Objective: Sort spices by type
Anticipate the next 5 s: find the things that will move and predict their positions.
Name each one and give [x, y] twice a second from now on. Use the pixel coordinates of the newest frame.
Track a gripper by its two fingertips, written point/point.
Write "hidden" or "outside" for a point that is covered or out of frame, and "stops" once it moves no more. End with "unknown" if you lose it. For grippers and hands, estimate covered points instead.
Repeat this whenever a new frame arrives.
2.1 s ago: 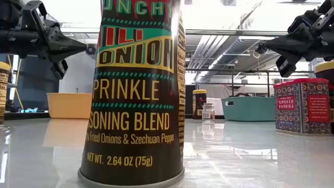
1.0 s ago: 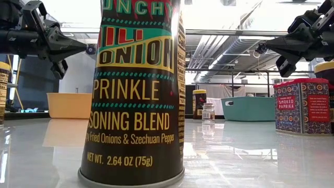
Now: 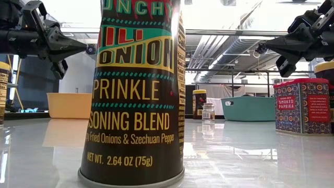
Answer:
dark spice jar with yellow lid: [331, 98] [331, 98] [331, 98] [331, 98] [331, 98] [331, 98] [331, 98] [329, 92] [316, 75] [256, 45] [270, 78]
robot's right gripper: [266, 47]/[265, 47] [266, 47]/[265, 47] [262, 22]/[261, 23] outside outside/[297, 17] outside outside/[323, 70] outside/[324, 89] outside/[317, 62] [251, 38]/[254, 38] [266, 74]/[270, 71]

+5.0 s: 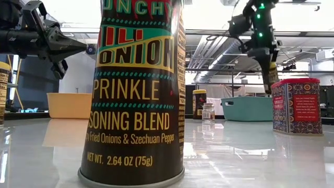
dark spice jar with yellow lid: [270, 78] [275, 83] [279, 87] [273, 87] [267, 89] [266, 95] [264, 102] [262, 104] [262, 104] [264, 104] [266, 104]
teal plastic basket: [252, 109] [254, 109] [257, 109] stops
robot's right gripper: [266, 74]/[270, 71] [269, 82]/[273, 80] [275, 82]/[279, 80] [266, 81]/[270, 79] [261, 81]/[269, 81] [258, 88]/[268, 87] [255, 92]/[269, 91] [254, 90]/[268, 89] [243, 79]/[251, 79] [253, 95]/[253, 95] [253, 95]/[253, 95]

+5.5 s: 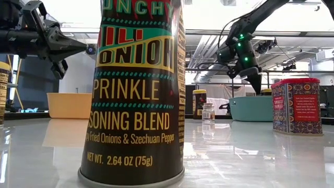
dark spice jar with yellow lid: [268, 104] [273, 104] stops
dark spice jar with yellow lid: [199, 104] [199, 104] [199, 104] [199, 104] [199, 104] [199, 104] [199, 104] [200, 103] [201, 98] [220, 77] [244, 77]
robot's right gripper: [260, 94]/[260, 94] [265, 92]/[265, 92] [268, 91]/[268, 91] [233, 79]/[233, 79] [196, 79]/[199, 79] [194, 82]/[203, 83] [193, 91]/[204, 92] [195, 100]/[206, 99] [199, 98]/[205, 98] [212, 67]/[218, 67] [257, 75]/[265, 73]

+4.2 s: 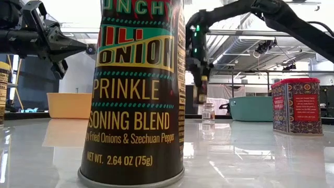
dark spice jar with yellow lid: [200, 90] [233, 69] [251, 83] [262, 93] [261, 97] [262, 99] [262, 100] [262, 100] [261, 101] [263, 102] [264, 104]
robot's right gripper: [200, 86]/[205, 85] [232, 67]/[239, 66] [256, 83]/[264, 81] [258, 92]/[266, 90] [256, 92]/[264, 91] [257, 96]/[267, 95] [256, 96]/[265, 95] [258, 96]/[267, 95] [255, 96]/[264, 95] [257, 96]/[264, 95] [261, 100]/[268, 98]

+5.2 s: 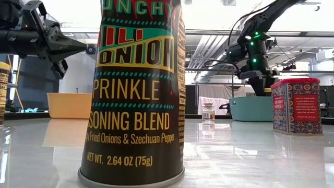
robot's left gripper: [87, 48]/[87, 48] [87, 48]/[87, 48] [87, 48]/[87, 48] [87, 48]/[87, 48] [87, 48]/[87, 48] [87, 48]/[87, 48] [89, 36]/[89, 35] outside [7, 12]/outside [13, 38]/outside [8, 45]/outside
robot's right gripper: [261, 100]/[269, 98] [260, 100]/[269, 98] [258, 101]/[266, 97] [247, 94]/[256, 91] [215, 69]/[227, 75] [181, 18]/[184, 38] outside/[181, 5] outside/[184, 15] [189, 4]/[190, 21] [189, 4]/[190, 21] [184, 2]/[189, 19]

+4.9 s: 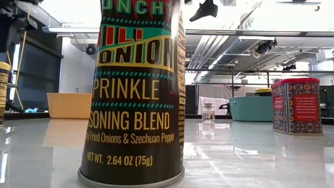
robot's left gripper: [1, 51]/outside [5, 66]/outside [1, 65]/outside [3, 52]/outside [2, 63]/outside outside outside outside [2, 62]/outside [6, 63]/outside outside

